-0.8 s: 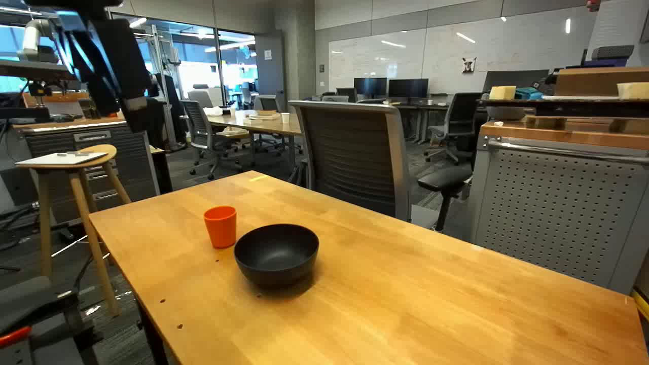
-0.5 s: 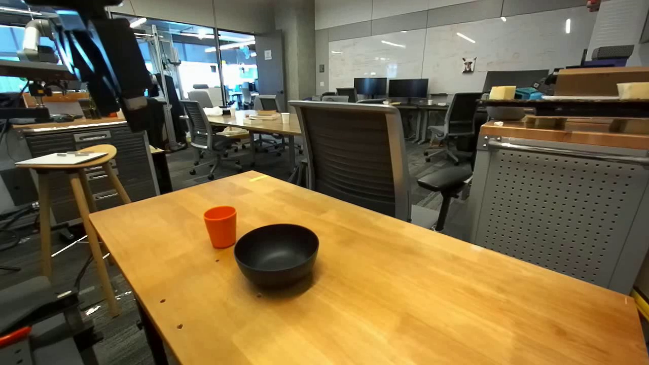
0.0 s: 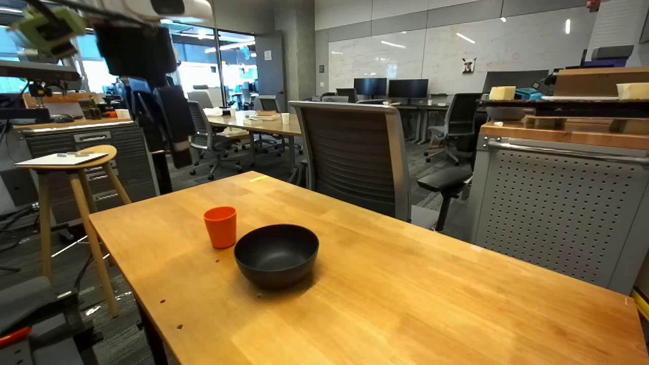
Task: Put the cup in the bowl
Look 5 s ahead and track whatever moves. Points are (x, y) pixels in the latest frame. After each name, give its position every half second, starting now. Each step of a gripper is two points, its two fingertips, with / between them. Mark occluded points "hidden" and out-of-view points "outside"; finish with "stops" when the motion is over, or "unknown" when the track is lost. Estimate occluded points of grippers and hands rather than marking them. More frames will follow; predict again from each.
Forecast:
orange cup: (221, 226) (221, 226) (221, 226) (221, 226) (219, 228) (219, 228) (219, 228) (220, 227) (234, 217) (248, 206) (254, 207)
black bowl: (277, 254) (277, 254) (277, 254) (276, 254) (263, 243) (266, 249) stops
gripper: (184, 165)/(159, 152) (213, 198)/(191, 188) (246, 218)/(225, 210) (246, 233)/(226, 223) (232, 243)/(224, 236) (237, 237)/(223, 227) (235, 225)/(218, 214) (223, 225)/(215, 220) (220, 225)/(219, 224) (243, 199)/(242, 198) (258, 202)/(257, 201)

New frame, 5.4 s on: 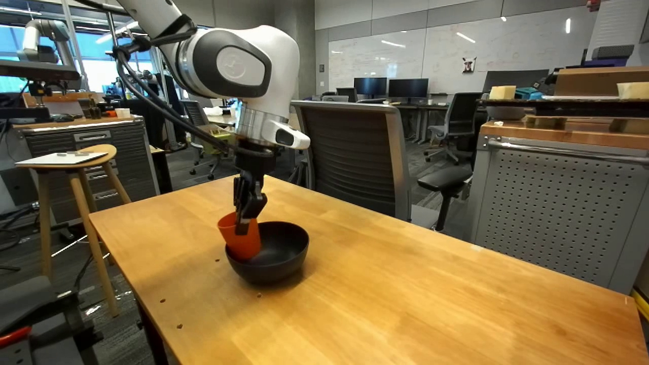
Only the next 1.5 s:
orange cup: (239, 235) (248, 249) stops
gripper: (242, 234)/(241, 233) (245, 254)/(240, 245) (251, 199)/(232, 187) (224, 161)/(193, 153)

